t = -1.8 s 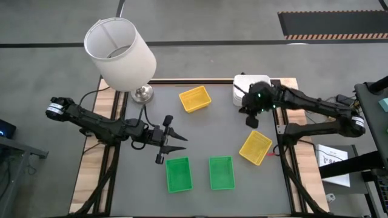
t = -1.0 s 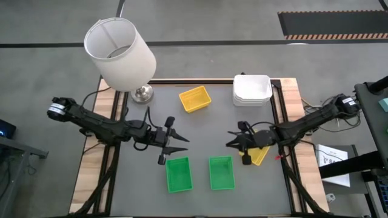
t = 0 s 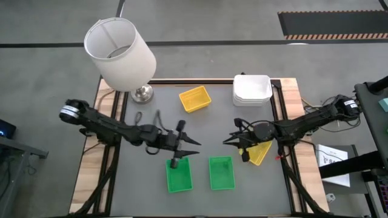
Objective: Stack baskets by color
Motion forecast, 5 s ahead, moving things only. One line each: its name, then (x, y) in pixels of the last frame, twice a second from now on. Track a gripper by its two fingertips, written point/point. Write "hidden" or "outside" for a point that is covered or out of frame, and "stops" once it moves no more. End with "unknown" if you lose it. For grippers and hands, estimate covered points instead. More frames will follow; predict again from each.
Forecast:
green plastic basket: (222, 173) (222, 173) (222, 173) (222, 172) (221, 172) (221, 172) (220, 173) (213, 174) (196, 175) (181, 173) (180, 174)
left gripper: (202, 145)/(200, 153) (209, 158)/(207, 166) (216, 170)/(214, 179) (217, 177)/(214, 184) (213, 179)/(209, 185) (210, 181)/(207, 184) (208, 181)/(206, 183) (201, 185)/(199, 186) (184, 190)/(183, 190) (170, 189)/(169, 190) (170, 188)/(168, 189)
right gripper: (222, 144)/(222, 142) (225, 141)/(225, 140) (228, 139)/(228, 138) (229, 139)/(229, 138) (229, 141)/(229, 139) stops

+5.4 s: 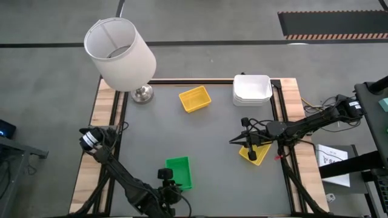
yellow plastic basket: (255, 148) (255, 148) (255, 148) (255, 148) (255, 148) (255, 148) (255, 148) (255, 148) (256, 148) (236, 142) (214, 120)
left gripper: (169, 188)/(168, 188) (171, 188)/(166, 190) (173, 187)/(166, 190) (185, 173)/(179, 177) (195, 152)/(192, 155) (194, 141)/(194, 143) (193, 140)/(193, 142) (193, 140)/(193, 142) (193, 135)/(193, 137) (181, 128)/(181, 130) (174, 127)/(174, 128)
right gripper: (229, 143)/(229, 142) (229, 143)/(229, 142) (229, 143)/(229, 142) (229, 144)/(229, 143) (230, 145)/(230, 143) (244, 158)/(243, 153) (256, 163)/(253, 156) (256, 161)/(254, 158) (254, 162)/(253, 160) (234, 154)/(233, 152) (211, 129)/(210, 127)

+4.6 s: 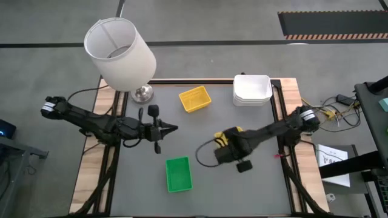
yellow plastic basket: (231, 140) (210, 114) (202, 100) (197, 93) (196, 96) stops
left gripper: (178, 127)/(178, 128) (173, 127)/(173, 128) (171, 126)/(171, 127) (170, 125)/(170, 127) (170, 125)/(170, 127) (170, 125)/(170, 127) (169, 127)/(169, 129) (162, 134)/(162, 135) (155, 130)/(155, 131) (151, 128)/(151, 129) (152, 131)/(152, 133)
right gripper: (229, 152)/(228, 150) (207, 124)/(206, 122) (200, 111)/(199, 110) (195, 105)/(194, 103) (194, 107)/(193, 105) (195, 110)/(193, 107) (196, 112)/(194, 107) (200, 117)/(198, 112) (217, 122)/(215, 119) (232, 126)/(232, 124) (243, 126)/(243, 125)

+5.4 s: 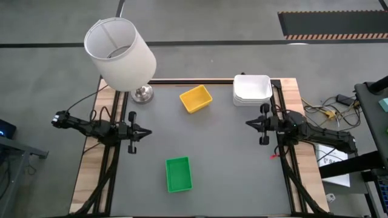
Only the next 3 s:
right gripper: (246, 124)/(246, 122) (246, 124)/(246, 122) (246, 131)/(246, 130) stops

